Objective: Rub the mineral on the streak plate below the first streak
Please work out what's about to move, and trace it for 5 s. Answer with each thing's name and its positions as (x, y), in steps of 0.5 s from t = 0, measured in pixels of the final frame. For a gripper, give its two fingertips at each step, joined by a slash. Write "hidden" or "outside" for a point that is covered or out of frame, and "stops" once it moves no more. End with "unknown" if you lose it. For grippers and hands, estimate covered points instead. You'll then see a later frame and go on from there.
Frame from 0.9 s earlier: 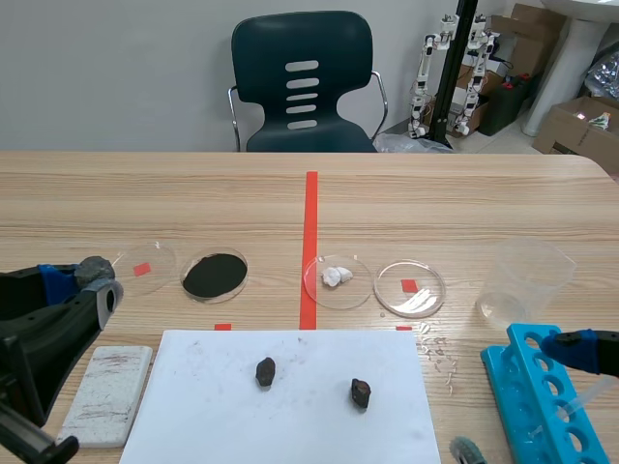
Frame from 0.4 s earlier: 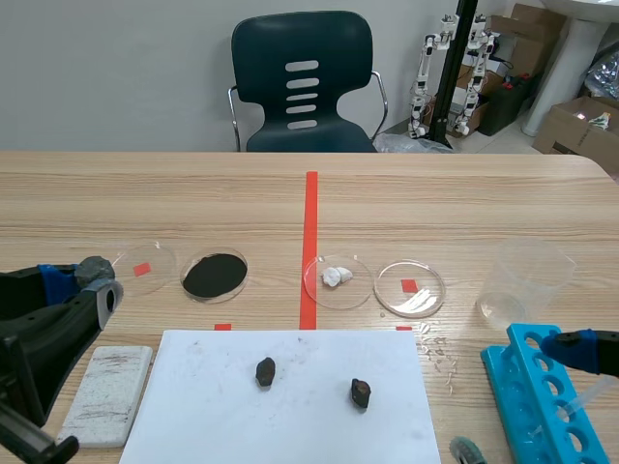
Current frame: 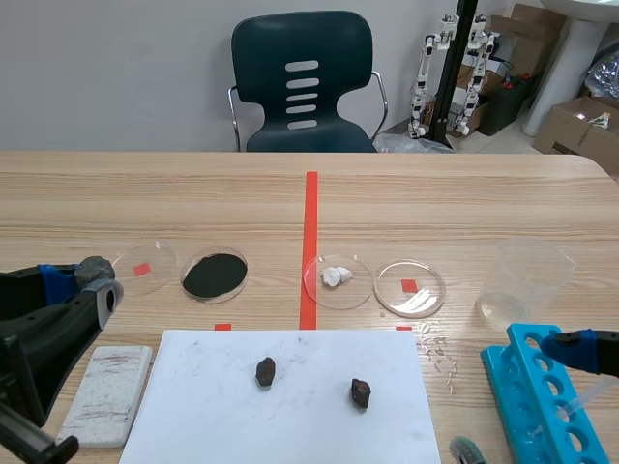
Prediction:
dark gray mineral: (94, 273) (110, 308) hidden hidden hidden hidden hidden hidden hidden hidden hidden
robot's left gripper: (91, 285)/(107, 293) (106, 318)/(120, 325) (84, 365)/(99, 367) (60, 399)/(76, 398) (67, 406)/(82, 404) (89, 410)/(104, 410) (82, 414)/(97, 413) (80, 418)/(96, 417) (111, 417)/(125, 416) (67, 413)/(83, 412) (81, 413)/(96, 411)

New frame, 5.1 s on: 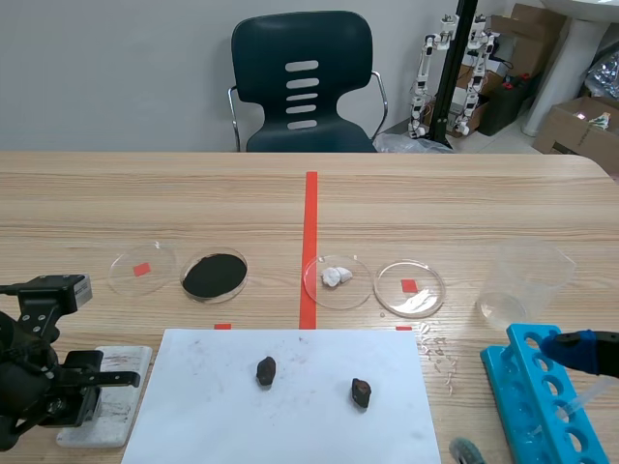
dark gray mineral: hidden hidden hidden hidden hidden hidden (127, 262) (146, 287) (147, 308) stops
robot's left gripper: (68, 413)/(84, 412) (111, 414)/(125, 413) (61, 414)/(77, 413) (107, 415)/(121, 414) (7, 414)/(26, 412) outside/(3, 399) (77, 280)/(93, 285) (141, 301)/(156, 312) (140, 319)/(154, 330) stops

